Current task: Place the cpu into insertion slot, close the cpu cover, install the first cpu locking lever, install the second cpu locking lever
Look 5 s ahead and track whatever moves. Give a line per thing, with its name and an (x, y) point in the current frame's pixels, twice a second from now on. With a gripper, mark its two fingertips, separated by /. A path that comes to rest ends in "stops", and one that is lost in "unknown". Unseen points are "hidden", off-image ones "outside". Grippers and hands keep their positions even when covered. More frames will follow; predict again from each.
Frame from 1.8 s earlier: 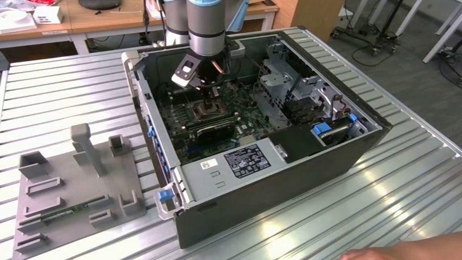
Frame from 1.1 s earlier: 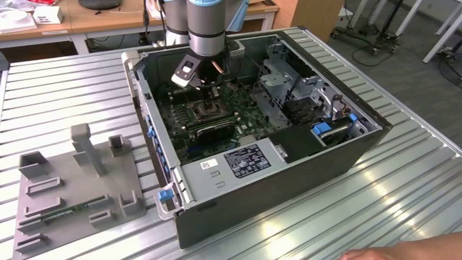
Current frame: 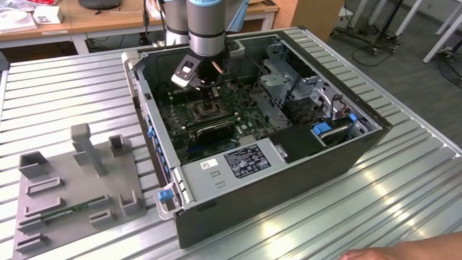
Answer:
gripper: (208, 110)/(208, 110) (208, 110)/(208, 109) (209, 108)/(209, 108) (209, 107)/(209, 107) (209, 105)/(209, 104) (209, 102)/(209, 102) (209, 99)/(209, 99) (209, 96)/(209, 96) (209, 94)/(209, 94) (209, 91)/(209, 91) (209, 90)/(209, 89)

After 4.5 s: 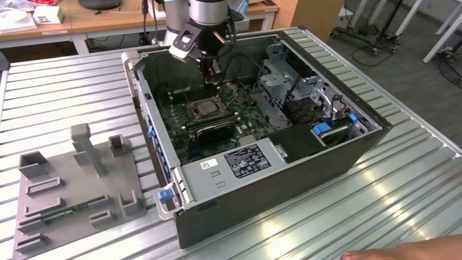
gripper: (209, 91)/(209, 91) (209, 90)/(209, 89) (210, 89)/(209, 89) (211, 89)/(211, 89) (214, 88)/(214, 88) (217, 88)/(217, 88) stops

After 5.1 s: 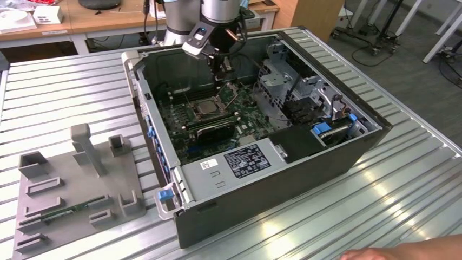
gripper: (219, 87)/(219, 87) (214, 90)/(214, 90) (213, 94)/(213, 94) (213, 98)/(213, 98) (213, 102)/(213, 102) stops

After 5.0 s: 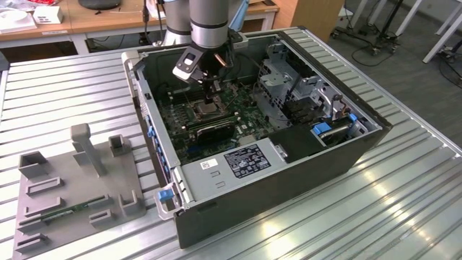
gripper: (210, 104)/(210, 104) (210, 104)/(210, 104) (210, 104)/(210, 104) (210, 103)/(210, 103) (211, 100)/(211, 100) (211, 97)/(211, 97) (211, 93)/(211, 93) (211, 90)/(211, 90) (211, 89)/(211, 89) (213, 89)/(213, 89) (218, 88)/(218, 88)

